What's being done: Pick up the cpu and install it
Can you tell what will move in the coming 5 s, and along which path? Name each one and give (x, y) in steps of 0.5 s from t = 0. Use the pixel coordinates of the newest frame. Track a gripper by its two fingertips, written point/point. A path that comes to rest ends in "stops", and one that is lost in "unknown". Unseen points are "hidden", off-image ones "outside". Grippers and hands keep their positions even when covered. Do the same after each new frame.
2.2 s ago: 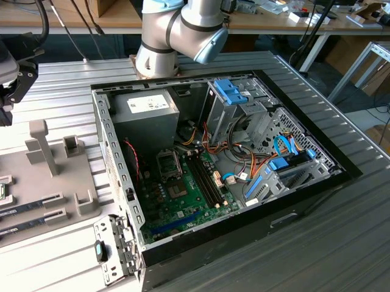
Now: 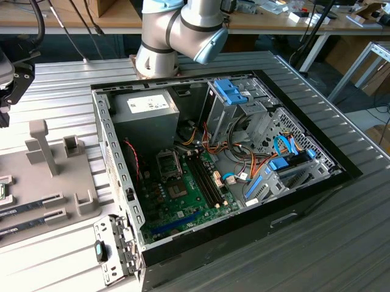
gripper: (2, 121)/(2, 121) (1, 122)/(1, 122) outside outside outside outside outside outside outside outside outside

